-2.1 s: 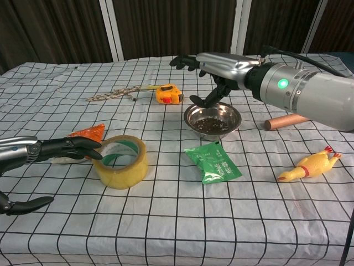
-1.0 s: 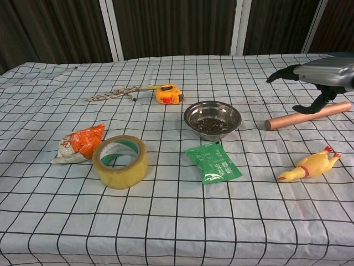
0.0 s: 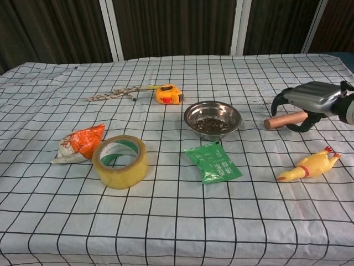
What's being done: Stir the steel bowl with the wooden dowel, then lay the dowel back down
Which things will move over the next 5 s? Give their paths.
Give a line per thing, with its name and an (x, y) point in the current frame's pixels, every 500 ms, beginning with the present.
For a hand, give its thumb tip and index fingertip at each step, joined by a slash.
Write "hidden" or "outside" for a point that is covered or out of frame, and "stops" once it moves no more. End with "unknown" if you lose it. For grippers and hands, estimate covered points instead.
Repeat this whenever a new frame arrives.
wooden dowel: (308, 115) (308, 114) (300, 106) (289, 75) (294, 71) (304, 81) (310, 84) (314, 84) (324, 93) (325, 92) (321, 87)
right robot hand: (287, 125)/(273, 115) (289, 123)/(280, 113) (281, 110)/(275, 98) (281, 61)/(284, 50) (296, 50)/(299, 41) (311, 59)/(310, 52) (319, 65)/(310, 59) (319, 68)/(309, 68) (324, 63)/(309, 76) (321, 53)/(303, 59) (312, 48)/(294, 52)

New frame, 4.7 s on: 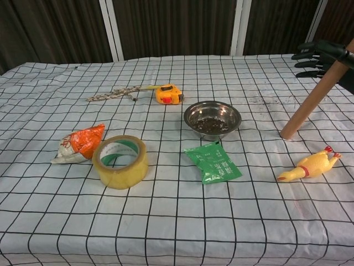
wooden dowel: (322, 89) (320, 85) (318, 83) (305, 69) (246, 51) (210, 57) (210, 74) (213, 81) (215, 77) (215, 72) (231, 45)
right robot hand: (318, 47)/(298, 48) (308, 48)/(292, 55) (302, 51)/(294, 60) (291, 39)/(286, 48) (231, 28)/(226, 35) (192, 38)/(189, 43) (190, 56)/(188, 60) (192, 65)/(191, 69) (195, 61)/(194, 67) (196, 56)/(195, 63) (210, 39)/(208, 39)

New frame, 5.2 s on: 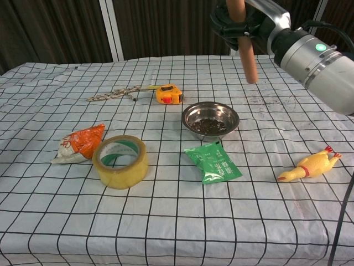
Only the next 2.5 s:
wooden dowel: (241, 28) (291, 80) (315, 111) (316, 118) (314, 118) (313, 119)
right robot hand: (219, 29)/(216, 25) (269, 89)/(272, 89) (286, 120)/(285, 112) (286, 122)/(278, 102) (290, 114)/(280, 85) outside

